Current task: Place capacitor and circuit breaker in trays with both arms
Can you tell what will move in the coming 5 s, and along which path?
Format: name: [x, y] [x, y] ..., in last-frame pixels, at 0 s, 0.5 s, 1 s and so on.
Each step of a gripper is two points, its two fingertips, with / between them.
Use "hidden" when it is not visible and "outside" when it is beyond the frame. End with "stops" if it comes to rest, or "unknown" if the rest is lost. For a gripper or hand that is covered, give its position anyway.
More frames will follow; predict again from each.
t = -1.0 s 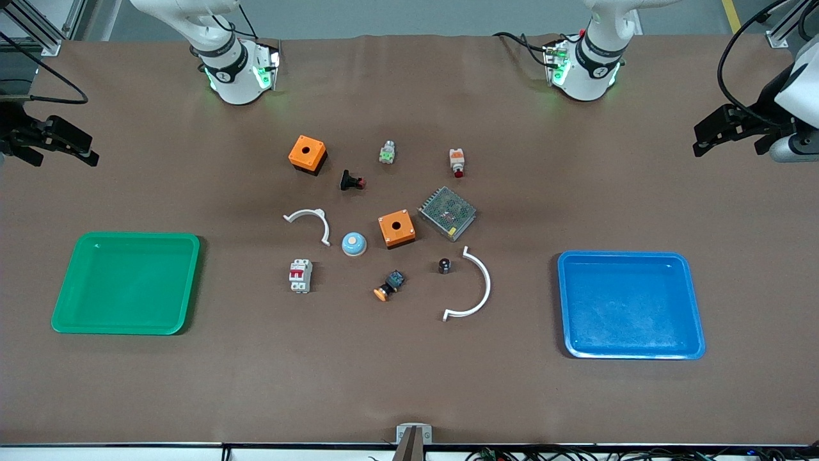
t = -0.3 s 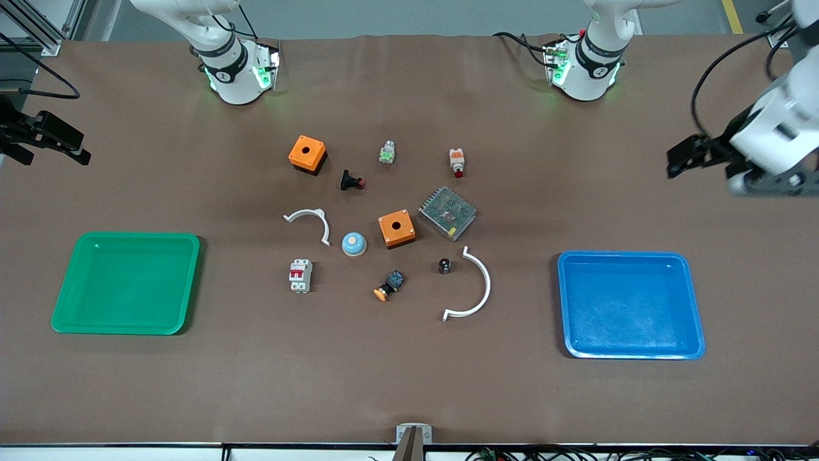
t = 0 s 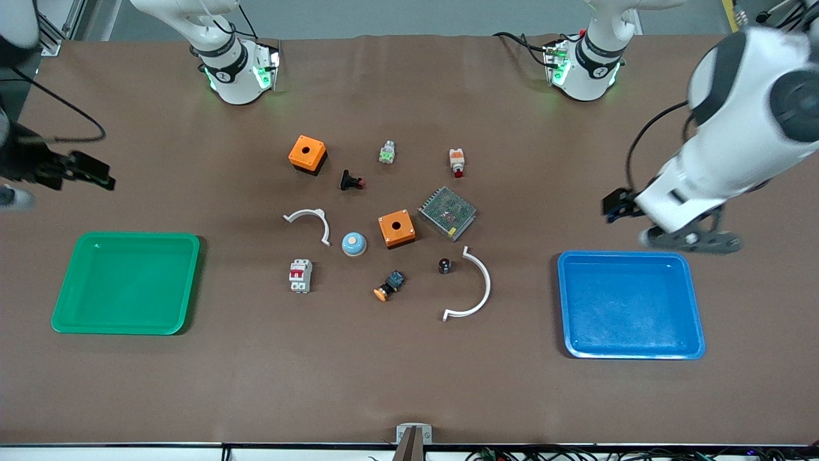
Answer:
white circuit breaker with red switch: [301, 275] [301, 275] [301, 275] [301, 275] [301, 275] [298, 279] [226, 293] [138, 297] [118, 289] [126, 286] [126, 286]
small black capacitor: [444, 266] [444, 266] [444, 266] hidden hidden hidden hidden hidden hidden hidden [657, 310]
robot's left gripper: [612, 218]/[662, 222] [511, 260]/[551, 261] [449, 270]/[477, 270] [435, 269]/[458, 269] [434, 267]/[455, 266] [440, 268]/[452, 268] [481, 288]/[495, 288] [606, 306]/[622, 307] [661, 308]/[675, 309] [655, 312]/[668, 312] [651, 315]/[679, 317]
robot's right gripper: [63, 185]/[112, 185] [148, 223]/[188, 224] [246, 243]/[282, 244] [273, 264]/[307, 266] [287, 280]/[316, 282] [295, 283]/[309, 284] [225, 298]/[240, 300] [130, 303]/[145, 305] [114, 293]/[129, 293] [123, 292]/[138, 291] [101, 299]/[134, 296]

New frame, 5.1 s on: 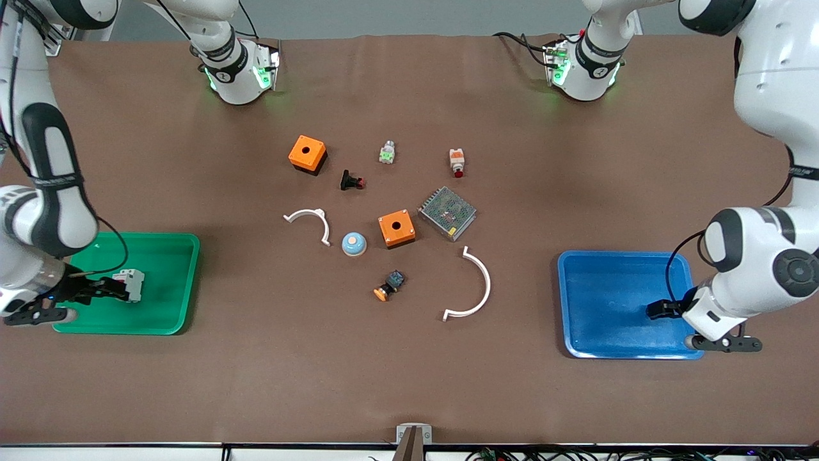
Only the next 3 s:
robot's left gripper: [653, 316]/[689, 317] [670, 287]/[715, 282] [698, 232]/[752, 226] [713, 168]/[773, 163] [710, 142]/[769, 138] [699, 142]/[755, 139] [695, 147]/[751, 144]
robot's right gripper: [91, 301]/[126, 297] [92, 285]/[129, 282] [85, 240]/[128, 239] [78, 224]/[124, 222] [73, 215]/[119, 217] [58, 188]/[107, 191] [54, 167]/[104, 168]

